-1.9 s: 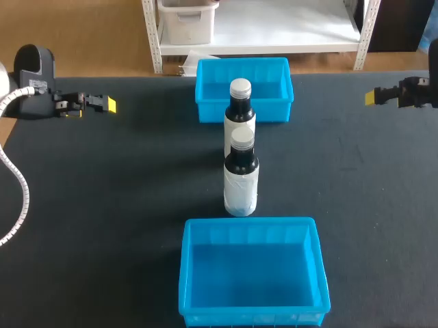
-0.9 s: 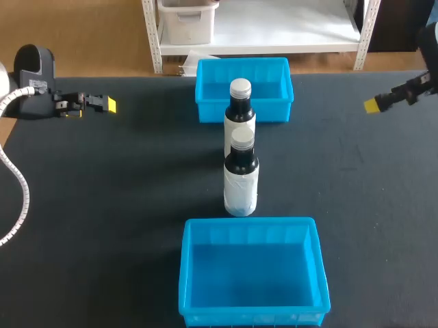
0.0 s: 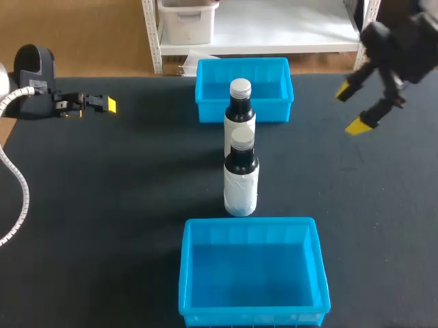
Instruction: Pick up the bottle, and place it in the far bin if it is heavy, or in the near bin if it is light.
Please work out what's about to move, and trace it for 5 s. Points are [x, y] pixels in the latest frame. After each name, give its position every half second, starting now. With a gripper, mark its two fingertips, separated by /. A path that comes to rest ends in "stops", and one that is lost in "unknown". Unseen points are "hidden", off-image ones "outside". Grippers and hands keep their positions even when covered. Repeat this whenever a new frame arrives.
dark bottle with white label: [241, 174] [241, 174] [241, 174] [241, 174] [241, 174] [241, 174] [241, 174] [241, 173] [245, 169] [250, 164] [271, 153]
robot's right gripper: [350, 130]/[341, 101] [303, 147]/[292, 117] [277, 164]/[270, 130] [251, 168]/[244, 135] [239, 172]/[233, 140] [235, 171]/[230, 139] [235, 166]/[232, 143] [235, 164]/[232, 148] [235, 163]/[233, 148] [240, 155]/[238, 140] [261, 143]/[259, 127]

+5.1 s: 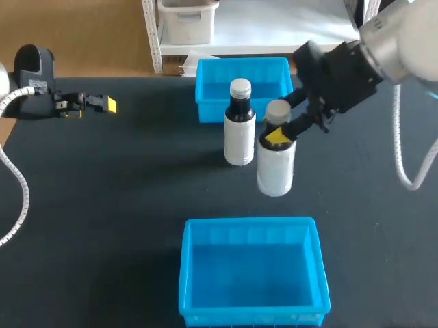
dark bottle with white label: [276, 150] [316, 129] [340, 99] [327, 67] [297, 41] [262, 39] [241, 47] [228, 55] [222, 61] [221, 66] [222, 68]
robot's right gripper: [268, 139]/[266, 123] [309, 117]/[308, 101] [339, 85]/[338, 71] [321, 52]/[320, 39] [291, 28]/[290, 16] [256, 27]/[254, 14] [235, 36]/[234, 23] [218, 42]/[219, 30] [213, 50]/[216, 38] [212, 56]/[216, 45] [211, 58]/[216, 45]

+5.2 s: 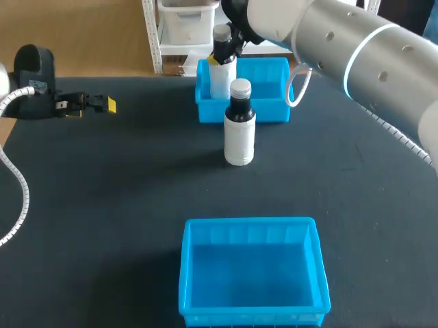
robot's right gripper: [210, 61]/[218, 41] [228, 59]/[239, 35] [267, 60]/[272, 42] [292, 84]/[283, 68] [279, 97]/[269, 81] [272, 108]/[264, 92] [264, 114]/[258, 94] [255, 115]/[252, 92] [246, 116]/[243, 93] [239, 117]/[236, 95] [236, 116]/[234, 99]

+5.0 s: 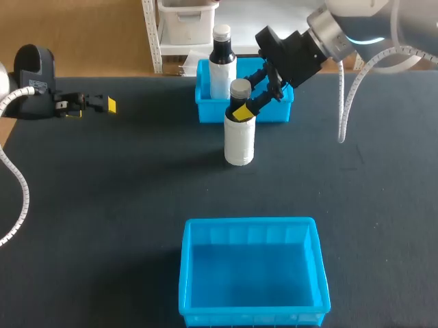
dark bottle with white label: [240, 124] [240, 126] [241, 125] [247, 122] [264, 111] [295, 103] [322, 98] [343, 85] [344, 57] [315, 34] [291, 32]
robot's right gripper: [236, 116]/[234, 99] [235, 111]/[234, 101] [236, 110]/[235, 100] [240, 105]/[239, 95] [258, 94]/[257, 83] [291, 85]/[290, 73] [318, 83]/[318, 70] [341, 70]/[343, 57] [343, 39]/[347, 27] [310, 18]/[313, 5] [287, 17]/[288, 5]

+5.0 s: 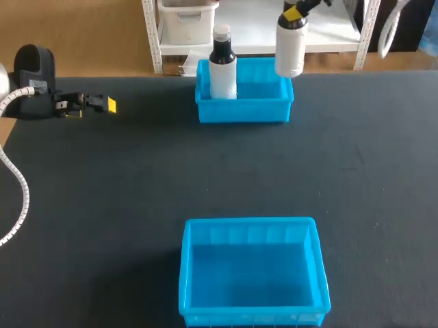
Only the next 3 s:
dark bottle with white label: [291, 32] [274, 41] [268, 52] [265, 59] [263, 63] stops
robot's right gripper: [287, 17]/[288, 5] [268, 25]/[270, 14] [261, 37]/[264, 27] [260, 45]/[263, 35] [258, 49]/[261, 38] [256, 54]/[263, 33] [277, 53]/[284, 33]

